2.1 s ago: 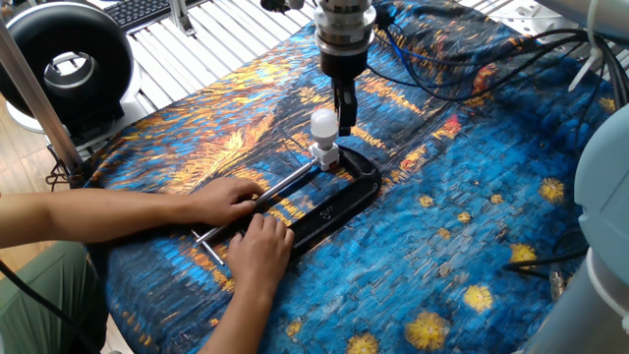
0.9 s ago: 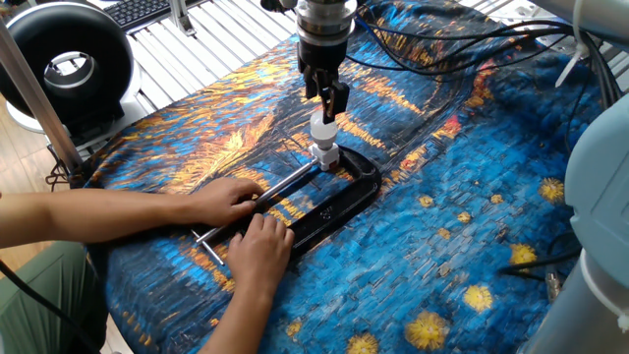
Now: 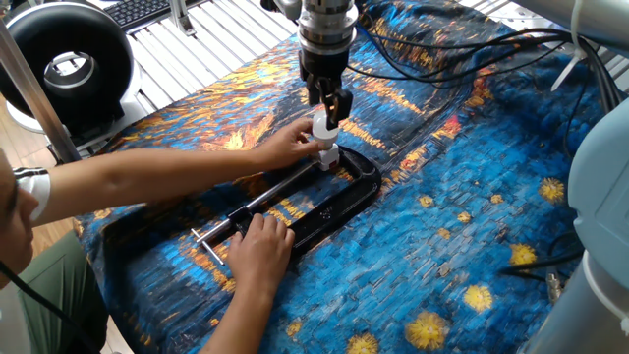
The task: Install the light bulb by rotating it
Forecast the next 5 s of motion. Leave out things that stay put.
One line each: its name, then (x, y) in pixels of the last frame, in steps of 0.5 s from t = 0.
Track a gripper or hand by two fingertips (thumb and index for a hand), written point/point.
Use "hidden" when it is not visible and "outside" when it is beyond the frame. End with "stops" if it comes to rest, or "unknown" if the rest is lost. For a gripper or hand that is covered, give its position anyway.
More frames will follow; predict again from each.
hand on the left: (323, 146)/(316, 123) (324, 148)/(317, 125) (327, 148)/(317, 126) (327, 148)/(317, 126) (327, 149)/(317, 127) (327, 149)/(317, 127) (324, 150)/(318, 127) (295, 170)/(301, 150) (253, 205)/(267, 194) (255, 208)/(270, 198) (253, 210)/(272, 202)
hand on the right: (238, 233)/(258, 214) (238, 233)/(258, 214) (238, 233)/(258, 214) (238, 233)/(258, 214) (238, 233)/(258, 214) (238, 233)/(258, 214) (238, 233)/(258, 214) (239, 233)/(259, 215) (241, 234)/(261, 216) (246, 235)/(267, 218) (253, 233)/(274, 220)
gripper: (331, 128)/(315, 106) (331, 129)/(317, 109) (331, 129)/(318, 111) (331, 130)/(319, 112) (331, 133)/(320, 114) (329, 130)/(321, 118) (326, 128)/(320, 118) (324, 127)/(320, 117) (321, 126)/(320, 118) (322, 123)/(323, 115) (319, 120)/(322, 112)

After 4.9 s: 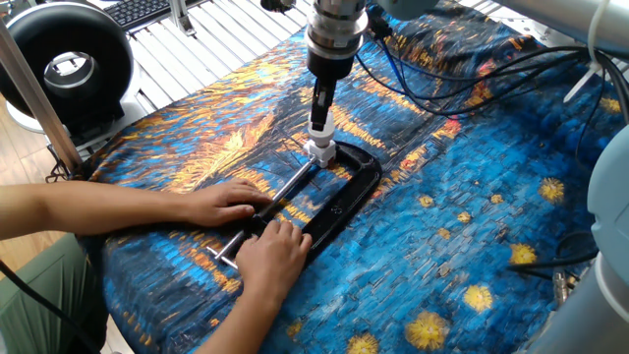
white light bulb: (320, 126) (320, 126) (323, 127) (325, 128) (326, 129) (329, 131) (333, 133) (334, 134) (334, 134) (334, 134) (328, 132)
white bulb socket: (321, 151) (321, 151) (324, 152) (325, 153) (326, 154) (329, 157) (332, 159) (333, 160) (333, 160) (333, 160) (328, 158)
hand on the right: (253, 236)/(274, 220) (255, 221)/(275, 217) (251, 223)/(272, 217) (252, 224)/(273, 217) (253, 224)/(273, 217) (249, 228)/(269, 217) (244, 232)/(263, 217) (242, 234)/(260, 216) stops
gripper: (320, 120)/(323, 113) (320, 119)/(323, 112) (321, 124)/(332, 109) (326, 132)/(340, 111) (328, 134)/(340, 112) (332, 134)/(339, 111) (339, 132)/(337, 106) (344, 132)/(334, 106) (342, 129)/(325, 104) (341, 130)/(321, 106) (341, 133)/(321, 109)

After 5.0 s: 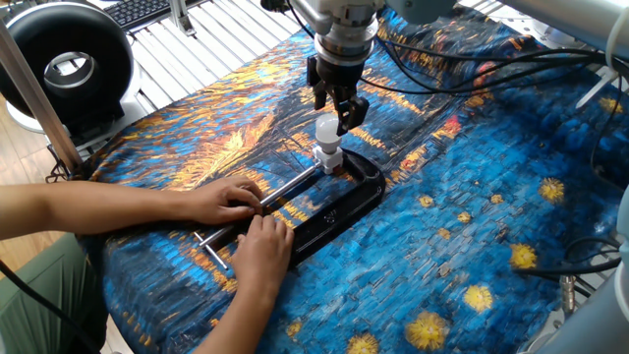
gripper: (341, 134)/(321, 110) (343, 137)/(321, 110) (340, 137)/(320, 113) (336, 138)/(318, 116) (335, 139)/(318, 119) (335, 138)/(322, 122) (333, 137)/(324, 125) (328, 136)/(323, 126) (329, 130)/(328, 122) stops

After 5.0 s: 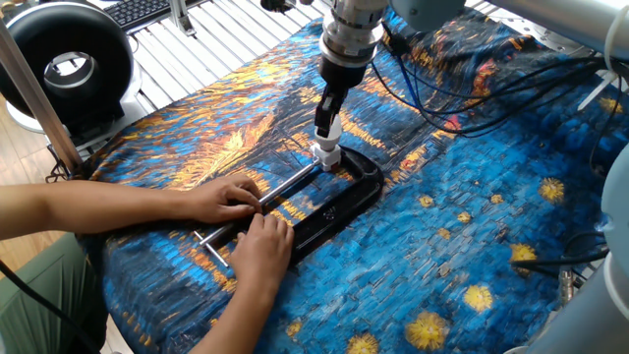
hand on the left: (254, 208)/(261, 207) (255, 206)/(262, 206) (254, 206)/(261, 205) (254, 207)/(261, 205) (254, 208)/(261, 206) (254, 210)/(261, 208) (256, 208)/(262, 205) (269, 194)/(274, 187) (328, 148)/(320, 129) (317, 158)/(319, 132) (267, 199)/(278, 185)
gripper: (329, 127)/(333, 122) (330, 123)/(335, 119) (329, 126)/(337, 119) (333, 139)/(352, 120) (337, 146)/(357, 121) (338, 144)/(351, 118) (342, 141)/(343, 112) (346, 141)/(336, 111) (345, 142)/(330, 113) stops

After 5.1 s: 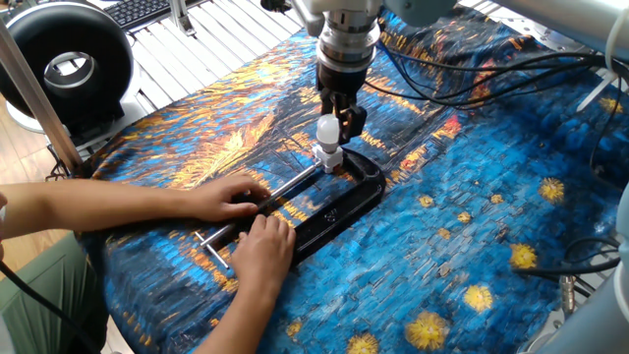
hand on the left: (257, 207)/(270, 196) (258, 211)/(274, 199) (258, 213)/(273, 210) stops
gripper: (343, 143)/(328, 117) (339, 142)/(325, 119) (338, 142)/(325, 120) (340, 144)/(327, 119) (341, 146)/(328, 121) (340, 147)/(330, 125) (337, 143)/(330, 128) (334, 140)/(331, 129) (333, 137)/(334, 126) stops

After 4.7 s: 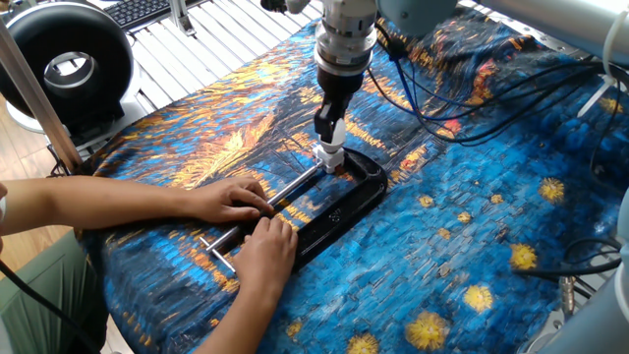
gripper: (330, 137)/(336, 129) (330, 137)/(337, 130) (328, 143)/(342, 129) (335, 146)/(350, 127) (339, 146)/(352, 125) (345, 146)/(351, 121) (350, 145)/(346, 118) (352, 142)/(342, 115) (351, 142)/(338, 115) (349, 144)/(335, 118) (348, 144)/(334, 120)

